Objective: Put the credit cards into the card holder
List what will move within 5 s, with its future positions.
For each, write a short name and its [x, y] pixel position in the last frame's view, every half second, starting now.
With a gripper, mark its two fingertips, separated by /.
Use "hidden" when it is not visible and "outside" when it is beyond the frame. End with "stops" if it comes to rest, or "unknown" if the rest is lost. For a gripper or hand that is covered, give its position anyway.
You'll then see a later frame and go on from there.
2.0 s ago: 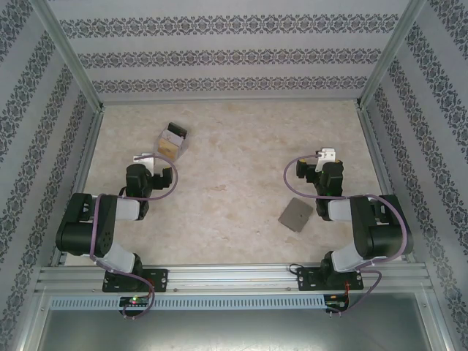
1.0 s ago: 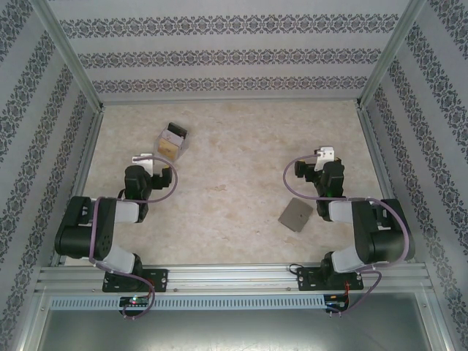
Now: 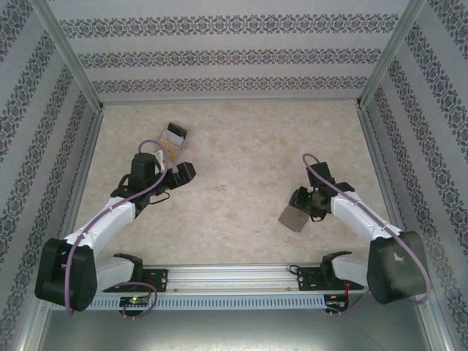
gray folding card holder: [295, 214] [260, 212] [246, 211] [247, 211] [248, 211] [249, 210] [249, 208] [248, 209] stops
robot's left gripper: [175, 177]/[194, 170] [190, 190]/[208, 184] [214, 196]/[228, 193] [233, 205]/[244, 203] [238, 209]/[243, 208] [242, 206]/[243, 206] [242, 206]/[242, 206] [238, 208]/[238, 208] [231, 211]/[235, 210] [186, 173]/[203, 167] [147, 135]/[165, 122]
robot's right gripper: [294, 203]/[304, 208] [256, 202]/[266, 205] [261, 198]/[267, 200] [258, 213]/[262, 214] [259, 214]/[262, 215] [258, 208]/[265, 209] [249, 209]/[259, 210] [266, 212]/[270, 212] [265, 213]/[271, 213] [262, 186]/[275, 187] [249, 181]/[268, 184]

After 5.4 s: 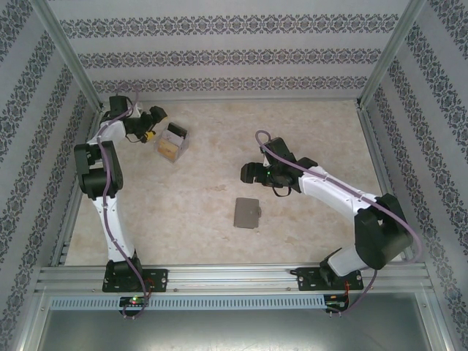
clear plastic box of cards: [172, 142] [188, 152] [204, 163] [229, 174] [229, 174] [234, 174] [239, 173] [245, 171] [252, 170] stops
orange credit card: [168, 149] [184, 160] [199, 170] [222, 181] [222, 181] [227, 181] [232, 180] [238, 178] [245, 176] stops
robot's left gripper: [155, 132]/[166, 117] [167, 138]/[176, 123] [195, 155]/[206, 142] [223, 161]/[236, 149] [209, 156]/[226, 145] [212, 182]/[228, 169] [235, 172]/[250, 161] [216, 173]/[234, 162] [199, 179]/[219, 169] [199, 180]/[219, 170] [192, 183]/[212, 172]
robot's right gripper: [245, 176]/[264, 179] [246, 177]/[266, 180] [253, 185]/[272, 189] [261, 190]/[279, 195] [251, 174]/[270, 177] [251, 165]/[269, 169] [262, 165]/[279, 170] [257, 160]/[268, 160] [245, 165]/[253, 163] stops

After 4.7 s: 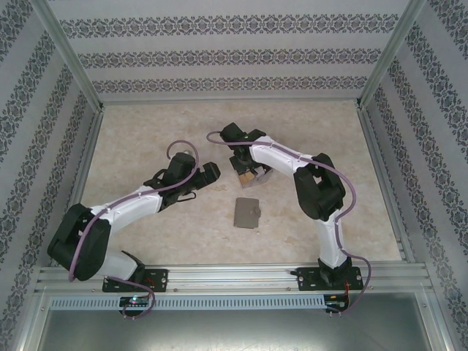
orange credit card: [246, 175] [247, 175] [248, 175] [249, 174] [250, 172] [252, 166] [252, 165] [249, 161] [250, 157] [252, 158] [257, 184]
robot's left gripper: [196, 181]/[216, 172] [192, 183]/[212, 172] [192, 183]/[212, 172] [192, 183]/[212, 172] [192, 183]/[212, 173] [200, 182]/[219, 172] [233, 166]/[245, 157] [245, 159]/[248, 157] [249, 152]/[249, 152] [248, 156]/[251, 150] [216, 177]/[233, 165]
robot's right gripper: [244, 168]/[253, 164] [247, 167]/[254, 163] [249, 165]/[254, 162] [251, 165]/[253, 164] [252, 163]/[253, 163] [254, 159]/[254, 159] [258, 162]/[258, 162] [256, 158]/[256, 158] [256, 154]/[259, 158] [255, 154]/[255, 154] [260, 184]/[260, 184]

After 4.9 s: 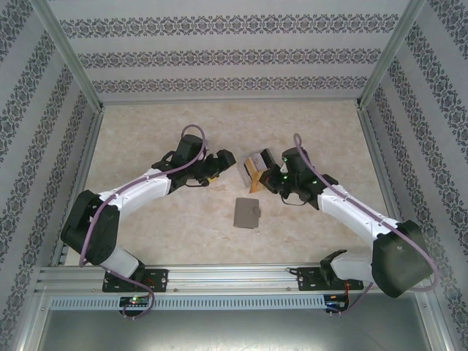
orange credit card: [257, 181] [256, 202] [268, 208] [276, 209] [275, 208] [274, 208] [274, 207] [272, 204] [268, 199] [267, 203] [268, 205]
robot's left gripper: [219, 175]/[235, 163] [211, 187]/[231, 179] [220, 185]/[242, 180] [233, 195]/[258, 199] [235, 201]/[260, 207] [234, 203]/[258, 210] [230, 196]/[253, 202] [225, 204]/[226, 204] [225, 202]/[226, 202] [232, 201]/[232, 201] [232, 202]/[232, 202]
robot's right gripper: [261, 180]/[261, 180] [258, 198]/[258, 198] [268, 201]/[268, 201] [278, 207]/[278, 207] [277, 206]/[278, 206] [278, 206]/[278, 206] [278, 206]/[278, 206] [277, 205]/[277, 205] [272, 196]/[272, 196] [267, 202]/[267, 202] [267, 203]/[267, 204]

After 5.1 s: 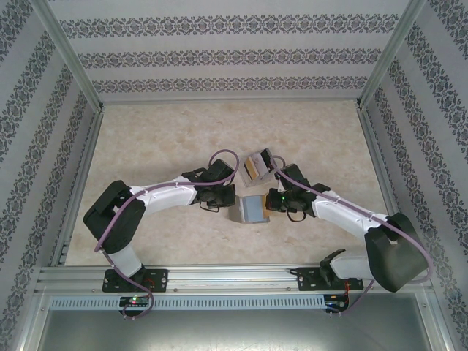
orange credit card: [268, 205] [262, 204] [255, 204] [250, 206] [249, 207] [248, 207] [248, 207] [249, 208] [248, 208] [246, 209] [243, 210]
robot's left gripper: [232, 202]/[232, 202] [232, 203]/[233, 203] [233, 203]/[234, 203] [229, 203]/[235, 202] [222, 206]/[230, 205] [225, 209]/[227, 209] stops
robot's right gripper: [268, 203]/[268, 203] [262, 203]/[262, 203] [263, 197]/[263, 197] [252, 206]/[252, 206] [251, 205]/[251, 205] [250, 205]/[251, 205] [251, 208]/[251, 208] [250, 208]/[250, 208] [249, 207]/[249, 207] [247, 208]/[247, 208] [243, 207]/[245, 209]

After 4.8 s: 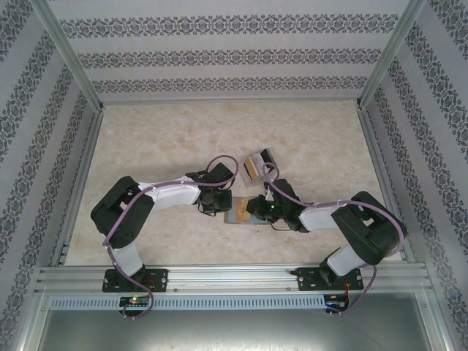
orange credit card: [244, 210] [243, 210] [238, 209] [233, 209] stops
robot's left gripper: [226, 209]/[226, 209] [226, 208]/[226, 208] [226, 209]/[226, 209] [225, 208]/[225, 208] [216, 204]/[219, 204] [224, 197]/[227, 196] [232, 206]/[232, 206] [231, 205]/[233, 205] [230, 184]/[239, 181] [235, 174]/[245, 170] [238, 174]/[246, 170]
robot's right gripper: [246, 208]/[246, 209] [247, 207]/[253, 210] [245, 209]/[246, 209] [243, 208]/[246, 209] [256, 207]/[259, 208] [250, 201]/[251, 201] [249, 206]/[250, 207] [257, 198]/[263, 199] [264, 157]/[273, 157] [260, 161]/[267, 160] [257, 163]/[264, 161]

